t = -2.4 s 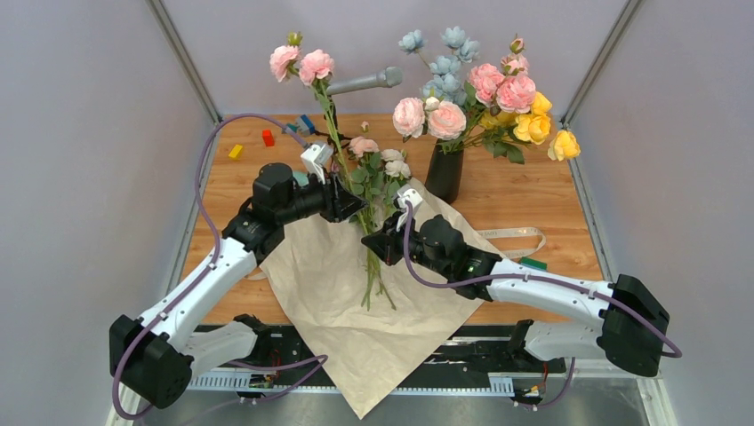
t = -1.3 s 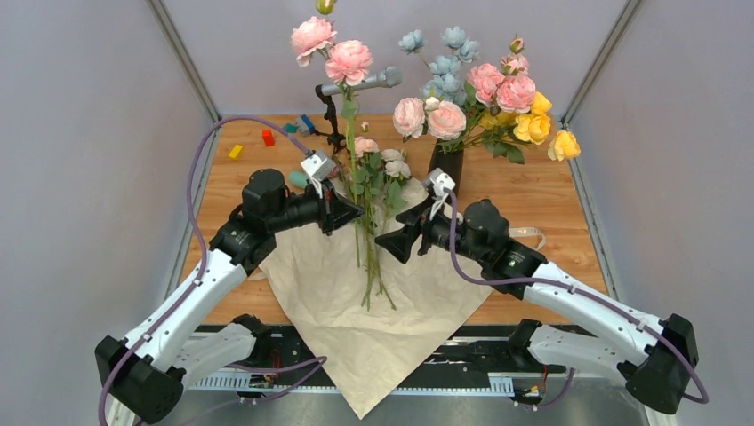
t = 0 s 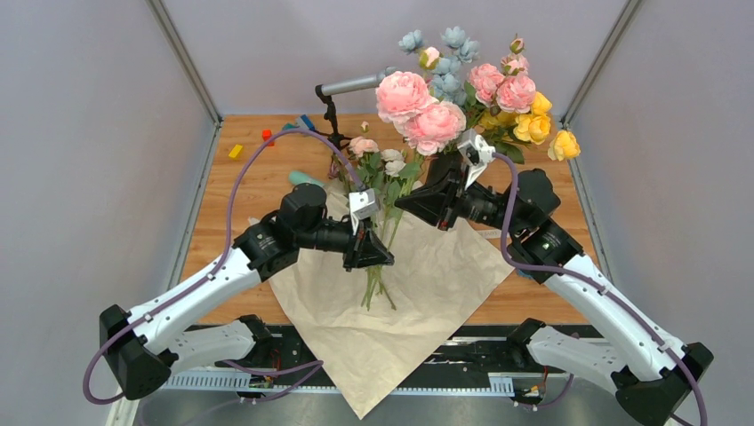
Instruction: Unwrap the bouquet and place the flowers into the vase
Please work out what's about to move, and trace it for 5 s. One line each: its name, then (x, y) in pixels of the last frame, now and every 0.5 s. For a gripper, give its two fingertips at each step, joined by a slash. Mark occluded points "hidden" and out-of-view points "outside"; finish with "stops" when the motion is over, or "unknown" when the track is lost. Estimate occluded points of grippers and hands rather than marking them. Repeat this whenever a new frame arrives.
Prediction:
pink rose stem: (417, 139) (460, 116) (502, 93) (545, 69) (539, 68) (531, 68) (519, 70) (498, 76) (485, 87) (479, 94) (470, 103)
robot's left gripper: (394, 260)/(394, 261) (337, 195)/(363, 211) (293, 186)/(328, 194) stops
robot's right gripper: (397, 198)/(398, 196) (442, 166)/(443, 165) (485, 115)/(487, 114) (515, 88)/(518, 88) (514, 84)/(516, 84) (505, 87)/(508, 87) (484, 99)/(487, 99) (471, 111)/(473, 111) (463, 121)/(465, 120) (458, 127)/(460, 127) (453, 134)/(456, 134)

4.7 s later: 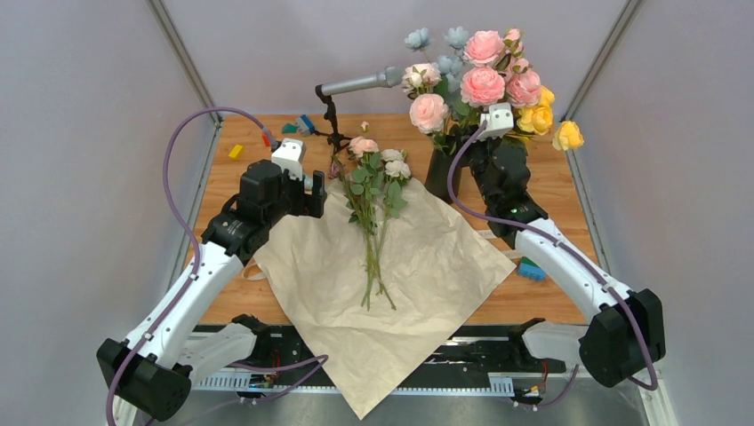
pink rose stem: (477, 96) (466, 106) (464, 108) (468, 110) (471, 113) (474, 115) (475, 117) stops
robot's left gripper: (291, 186)/(325, 194) (291, 186)/(325, 194) (291, 186)/(325, 194) (292, 186)/(326, 194) (295, 188)/(329, 196) (302, 192)/(334, 200) (315, 192)/(345, 201) (361, 217)/(384, 227) (382, 226)/(396, 234) (380, 231)/(389, 236) (379, 235)/(386, 239)
robot's right gripper: (457, 129)/(459, 128) (450, 137)/(456, 136) (443, 143)/(457, 141) (438, 151)/(457, 147) (436, 162)/(461, 155) (431, 175)/(460, 165) (430, 190)/(458, 180) (445, 200)/(474, 197) (454, 210)/(484, 208) stops

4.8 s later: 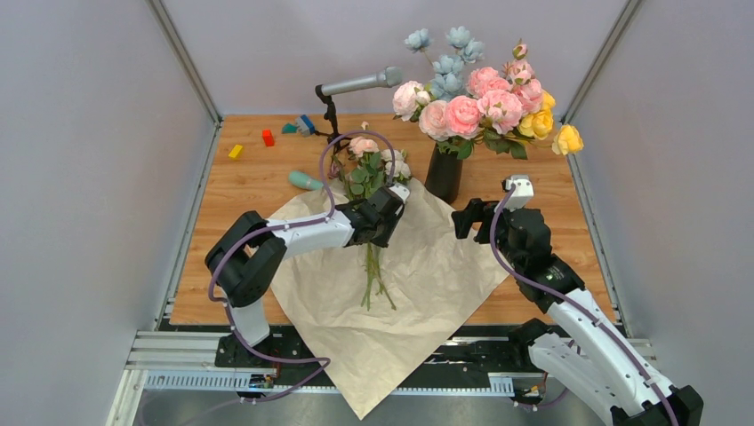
cream rose stem: (386, 214) (385, 214) (391, 212) (395, 209) (398, 205) (403, 203) (409, 202) (409, 204) (406, 208) stops
thin stem with mauve bud: (362, 227) (361, 228) (360, 228) (363, 225) (361, 224) (353, 229) (348, 233) stops
robot's left gripper: (379, 234)/(387, 238) (379, 237)/(385, 240) (383, 239)/(383, 239) (391, 234)/(391, 234) (394, 236)/(394, 236) (398, 235)/(398, 235) (402, 237)/(402, 237) (402, 242)/(402, 242) (399, 244)/(399, 244) (395, 246)/(396, 246) (374, 240)/(396, 246)
robot's right gripper: (453, 213)/(483, 212) (453, 213)/(483, 212) (454, 215)/(483, 214) (454, 215)/(484, 214) (452, 216)/(482, 216) (429, 221)/(453, 219) (409, 220)/(425, 219) (399, 217)/(409, 218) (395, 213)/(399, 213) (390, 214)/(392, 215) (390, 224)/(392, 224)

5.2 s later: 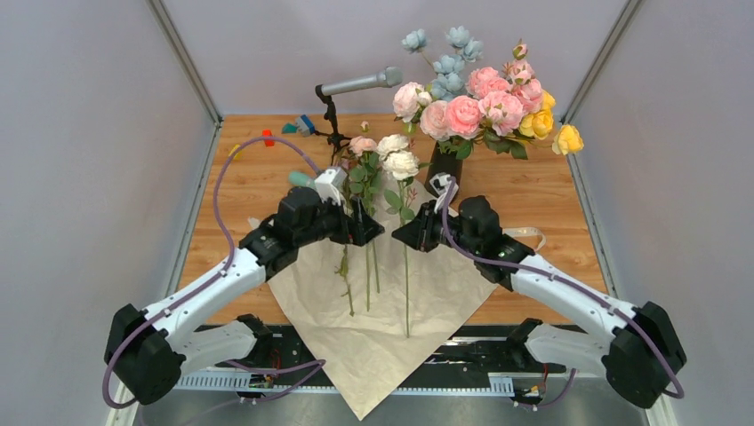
cream rose stem: (403, 213) (439, 207) (509, 162) (553, 121) (522, 106) (520, 94) (522, 84) (531, 77) (526, 74) (523, 78) (517, 87)
robot's left gripper: (357, 222)/(382, 227) (293, 188)/(323, 187) (273, 191)/(306, 190) (267, 202)/(301, 201) stops
robot's right gripper: (393, 232)/(395, 231) (429, 245)/(432, 243) (478, 209)/(481, 207) (506, 159)/(511, 159) (479, 137)/(484, 137) (484, 118)/(488, 118) (485, 106)/(489, 106) (490, 96)/(494, 96) (487, 94)/(492, 94) (485, 94)/(489, 94) (479, 102)/(484, 102)

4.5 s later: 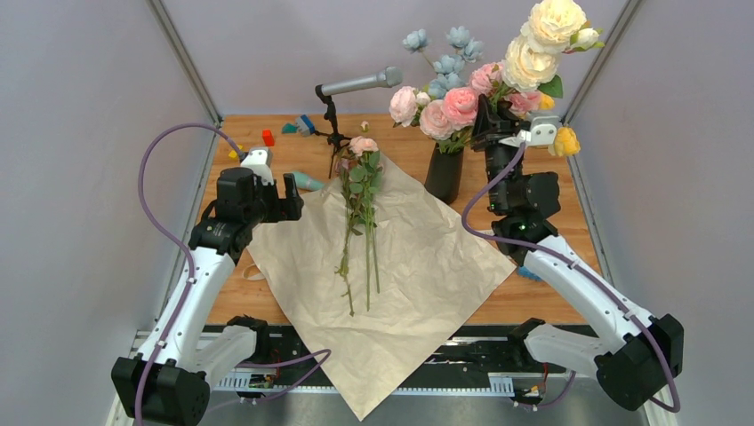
cream rose stem: (523, 78) (518, 86) (512, 95) (507, 103) (510, 108) (513, 110) (521, 112) (520, 115) (513, 117) (503, 118) (498, 120)
robot's right gripper: (485, 94)/(489, 94) (480, 102)/(484, 102) (472, 112)/(476, 112) (469, 115)/(473, 115) (468, 118)/(472, 117) (472, 119)/(476, 119) (482, 119)/(486, 119) (488, 122)/(492, 122) (480, 127)/(484, 127) (472, 131)/(475, 132) (467, 134)/(471, 135)

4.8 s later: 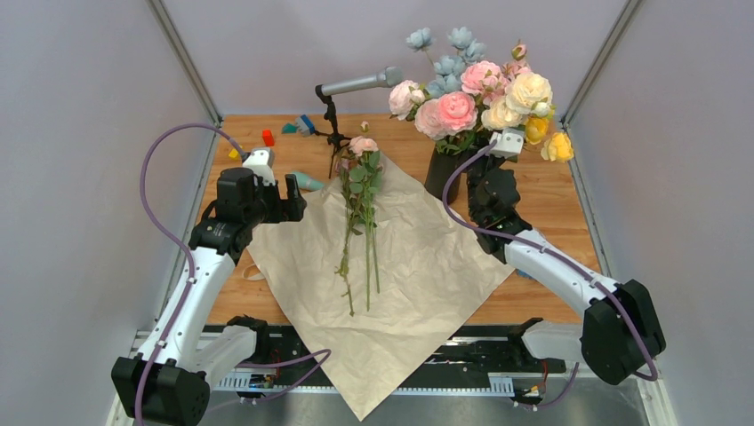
cream rose stem: (498, 119) (498, 121) (498, 123) (498, 125) (497, 130) (493, 138) stops
robot's left gripper: (271, 203)/(304, 202) (271, 203)/(304, 202) (271, 203)/(304, 202) (271, 203)/(304, 202) (271, 203)/(304, 203) (273, 204)/(306, 204) (291, 211)/(322, 213) (322, 242)/(349, 243) (332, 243)/(349, 244) (340, 240)/(350, 241) (345, 239)/(352, 239)
robot's right gripper: (469, 133)/(473, 134) (466, 135)/(471, 136) (456, 139)/(473, 141) (447, 145)/(479, 147) (449, 159)/(485, 158) (453, 174)/(489, 172) (460, 198)/(495, 196) (463, 212)/(497, 212) (463, 218)/(496, 218) stops

